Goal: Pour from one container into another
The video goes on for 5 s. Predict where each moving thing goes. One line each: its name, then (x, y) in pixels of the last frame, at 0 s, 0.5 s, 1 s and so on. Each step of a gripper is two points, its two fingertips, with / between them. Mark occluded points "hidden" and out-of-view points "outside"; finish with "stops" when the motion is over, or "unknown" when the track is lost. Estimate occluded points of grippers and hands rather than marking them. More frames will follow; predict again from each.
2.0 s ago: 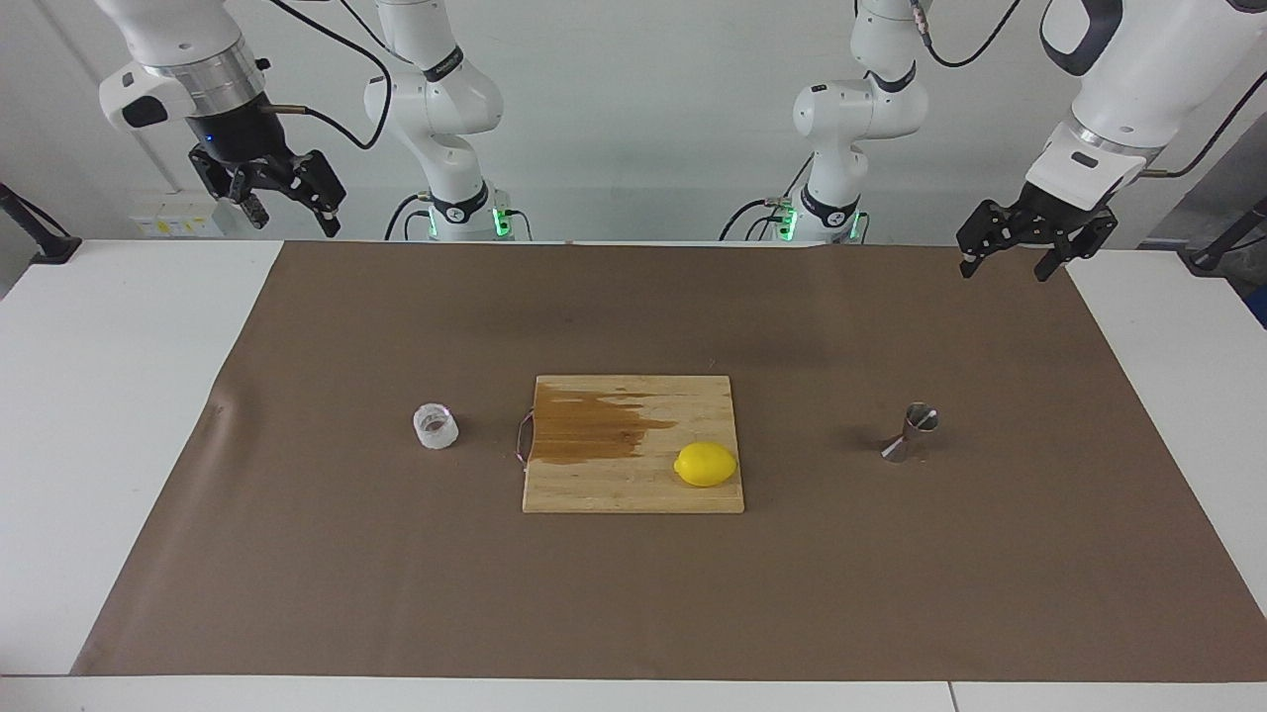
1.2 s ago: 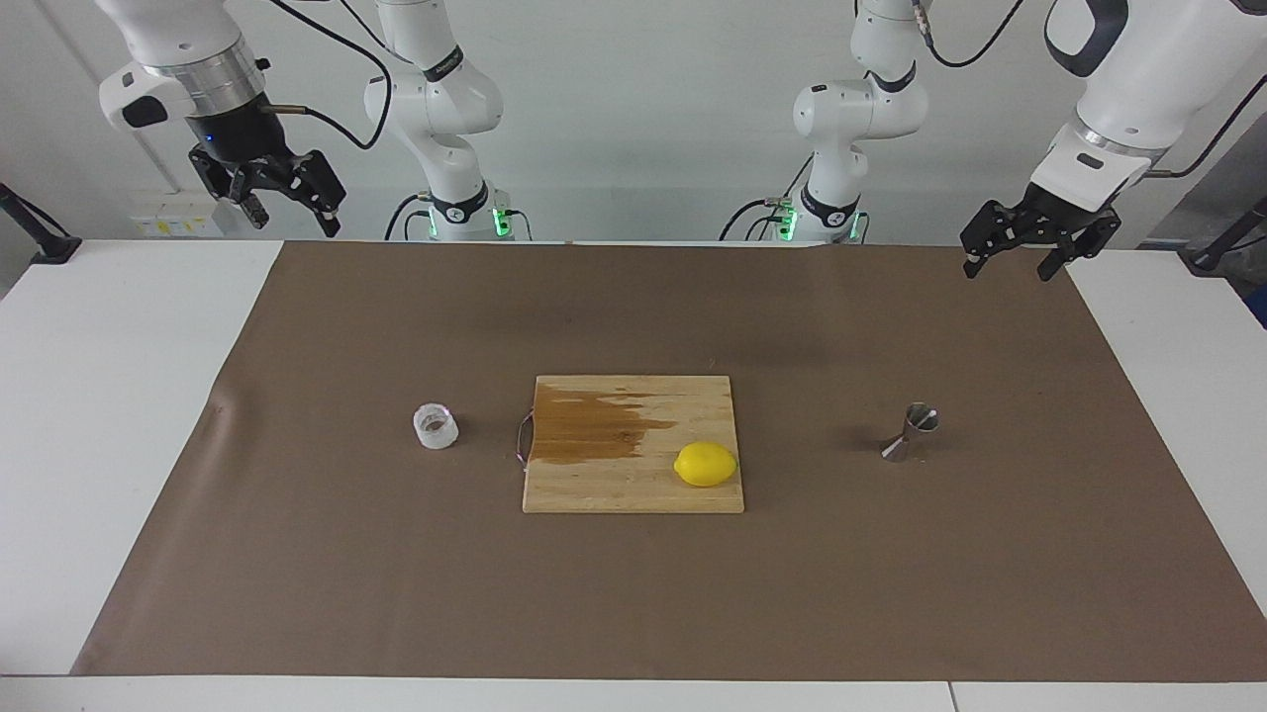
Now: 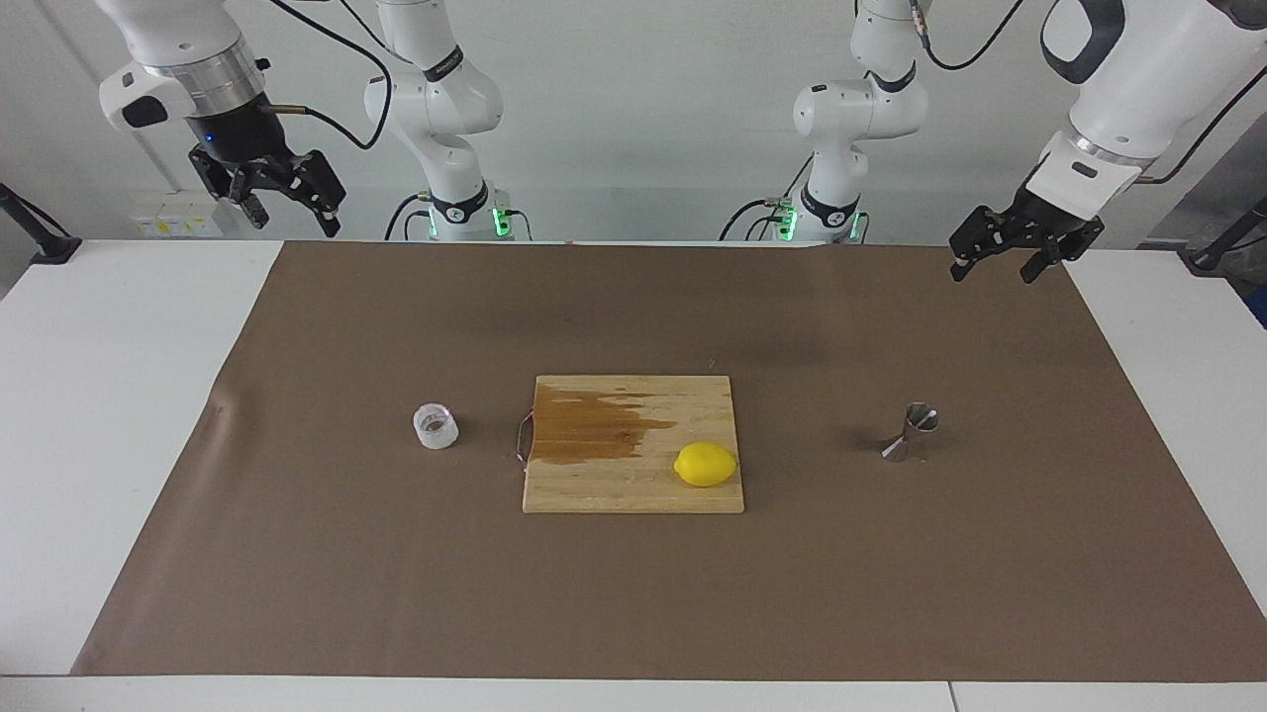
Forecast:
robot's left gripper: (954, 277)/(1017, 278) (957, 333)/(999, 325) (932, 371)/(949, 340) (915, 394)/(920, 350) (935, 416)/(930, 370) (943, 440)/(934, 392) (930, 444)/(923, 395) (921, 441)/(916, 392) stops

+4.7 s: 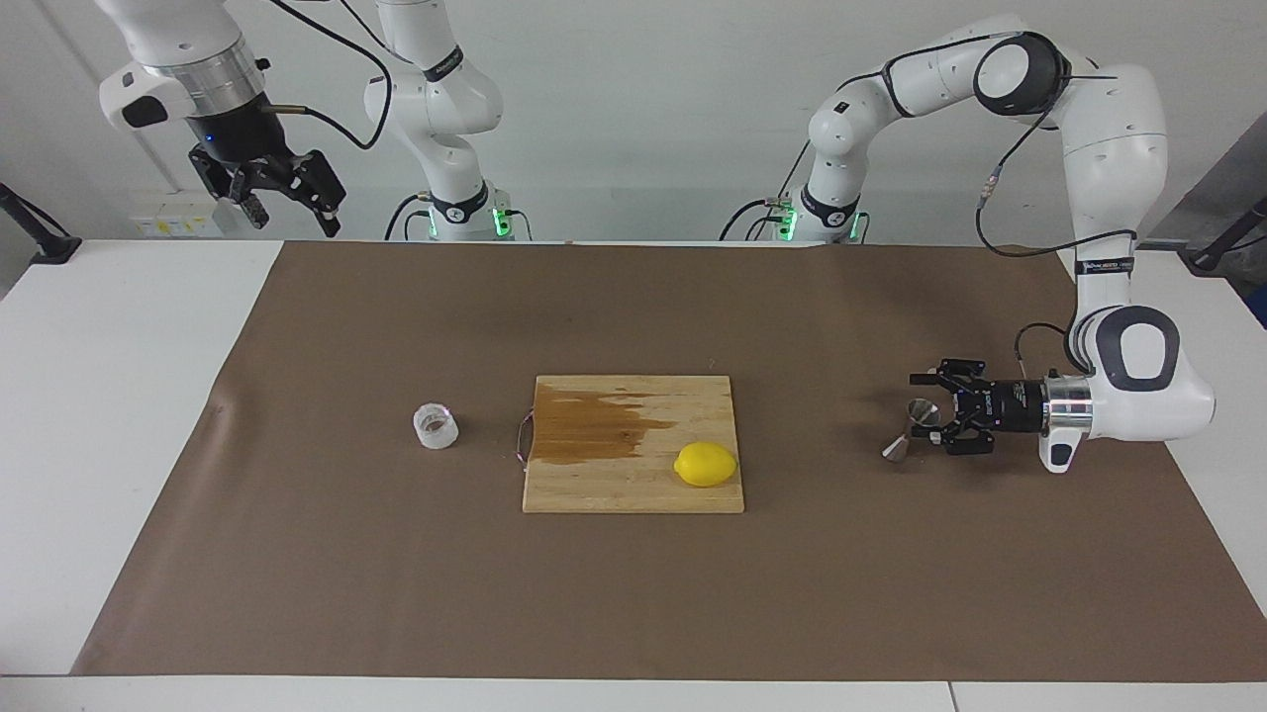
robot's left gripper: (915, 431)/(912, 383) (916, 434)/(912, 386) (915, 437)/(911, 389) (914, 440)/(909, 395) (912, 439)/(907, 396) (907, 432)/(904, 404) (906, 429)/(903, 406) (905, 427)/(902, 408) (900, 425)/(898, 406) (893, 419)/(892, 405) (883, 416)/(882, 401)

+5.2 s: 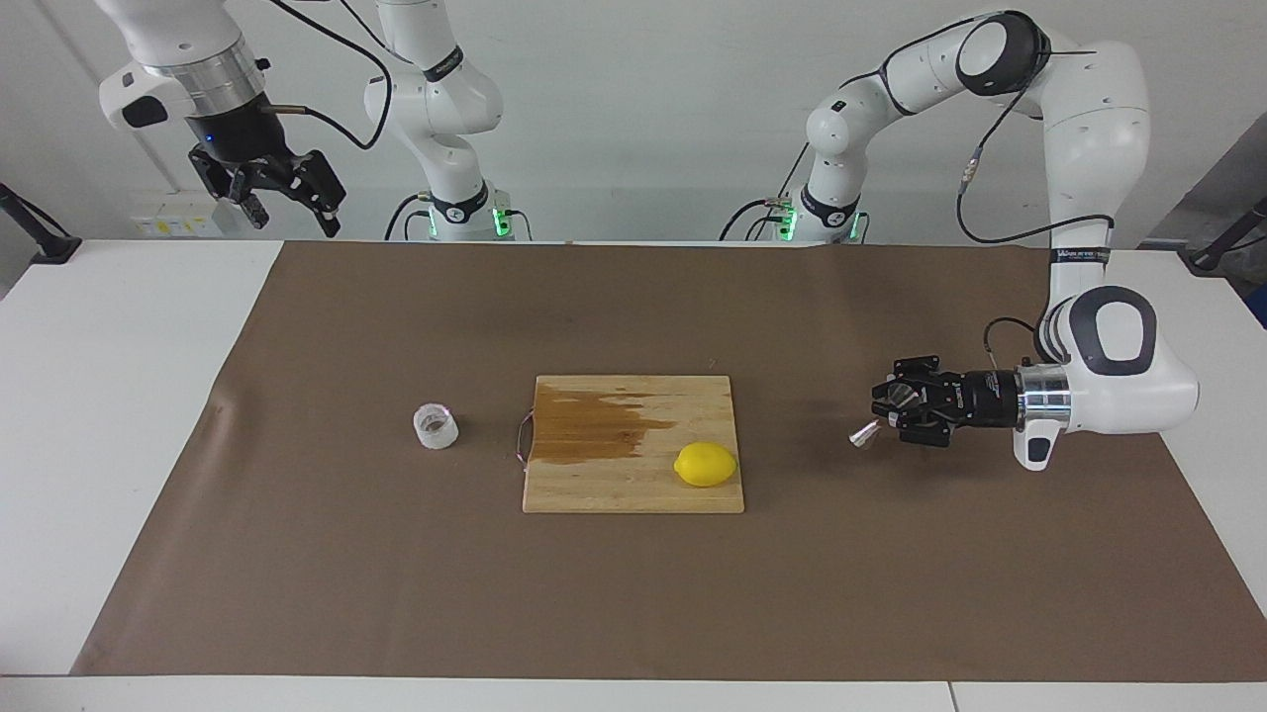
metal jigger: (883, 415) (827, 388) (738, 382) (663, 382) (620, 387) (603, 392) (589, 395) stops
robot's left gripper: (871, 410)/(870, 395) (813, 384)/(814, 369) (728, 381)/(728, 364) (624, 386)/(621, 367) (593, 404)/(585, 384) (573, 401)/(565, 382) (577, 410)/(568, 391) (581, 424)/(559, 377) (575, 422)/(552, 373) (598, 394)/(574, 344) (659, 377)/(635, 331)
robot's right gripper: (264, 223)/(331, 231) (264, 223)/(331, 231) (264, 223)/(331, 231) (264, 223)/(331, 231) (264, 223)/(331, 231) (264, 223)/(331, 231) (264, 223)/(331, 231) (264, 223)/(331, 231) (260, 222)/(326, 231) (258, 219)/(328, 221) (284, 249)/(351, 222)

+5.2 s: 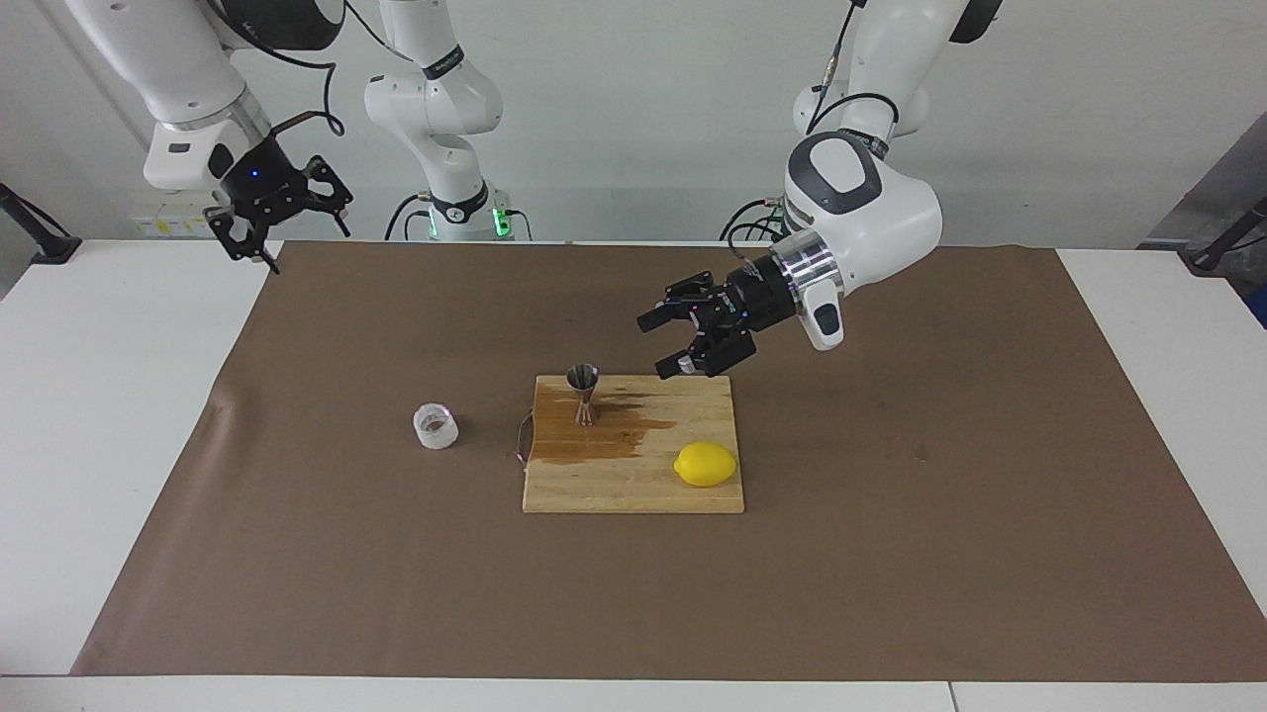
small translucent white cup: (436, 425) (436, 425) (436, 425) (436, 425) (436, 425) (436, 425) (438, 423) (441, 420) (509, 379) (542, 359) (556, 354)
robot's left gripper: (664, 368)/(645, 326) (656, 315)/(675, 299) (721, 300)/(757, 282) (835, 302)/(888, 295) (932, 298)/(995, 294) (954, 290)/(1019, 284) stops
robot's right gripper: (278, 273)/(340, 238) (311, 358)/(344, 309) (369, 415)/(386, 365) (420, 446)/(430, 398) (443, 453)/(450, 407) (437, 458)/(445, 413) (445, 448)/(449, 423) (454, 435)/(460, 407) (515, 399)/(523, 371) (530, 385)/(539, 357) (545, 381)/(553, 355)

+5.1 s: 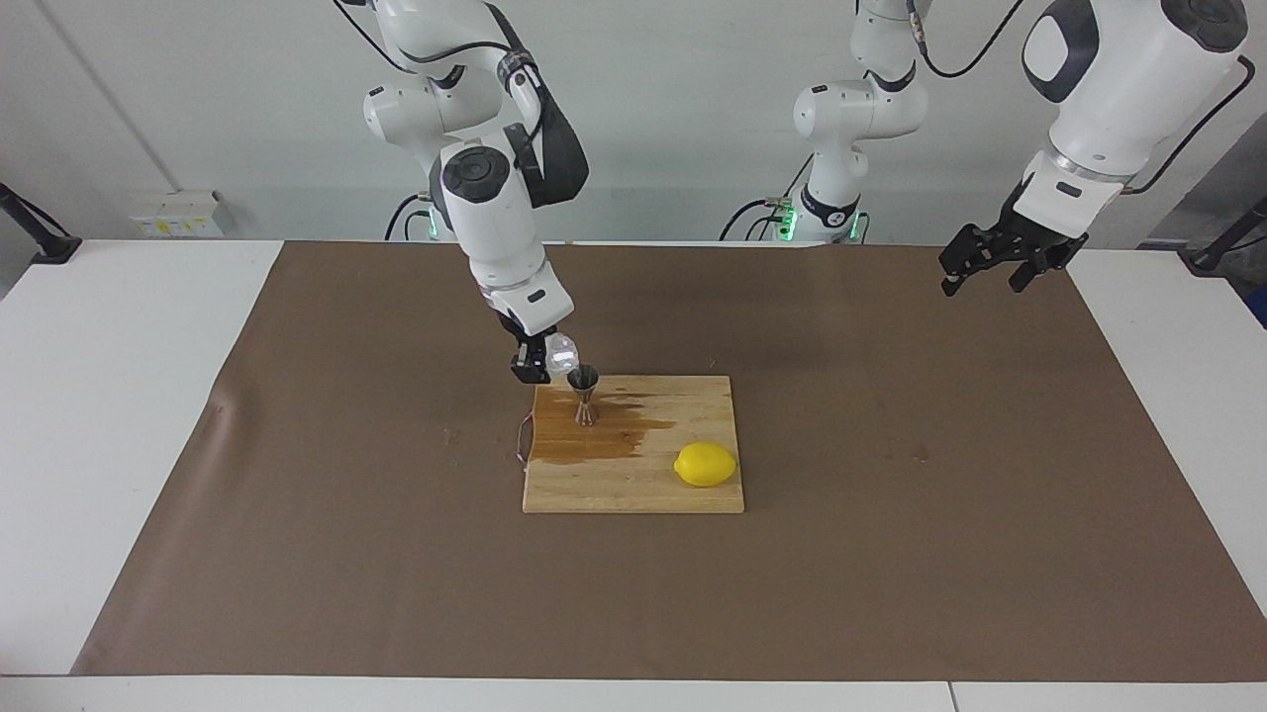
small translucent white cup: (558, 354) (560, 354) (560, 354) (560, 354) (557, 354) (546, 355) (513, 367) (460, 398) (453, 419) stops
robot's left gripper: (951, 290)/(1014, 287) (963, 282)/(1025, 277) (963, 265)/(1026, 261) stops
robot's right gripper: (544, 382)/(551, 355) (542, 382)/(548, 356) (543, 380)/(549, 355) (542, 380)/(549, 354) (541, 381)/(546, 355) (534, 384)/(538, 357) (511, 394)/(512, 367) (463, 423)/(466, 399) (459, 444)/(463, 419) (445, 439)/(455, 393) (408, 380)/(438, 332)

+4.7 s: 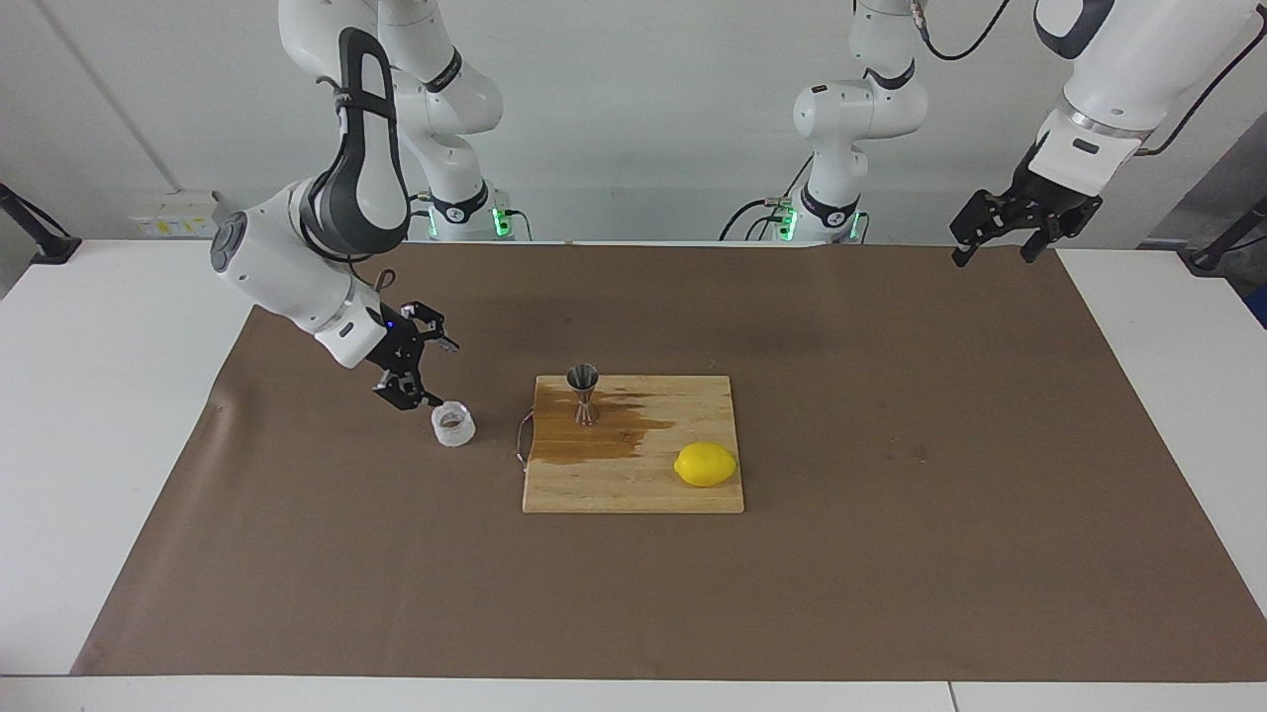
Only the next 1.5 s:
robot's right gripper: (439, 403)/(453, 352) (394, 374)/(436, 332) (376, 342)/(434, 332) (326, 268)/(392, 268)

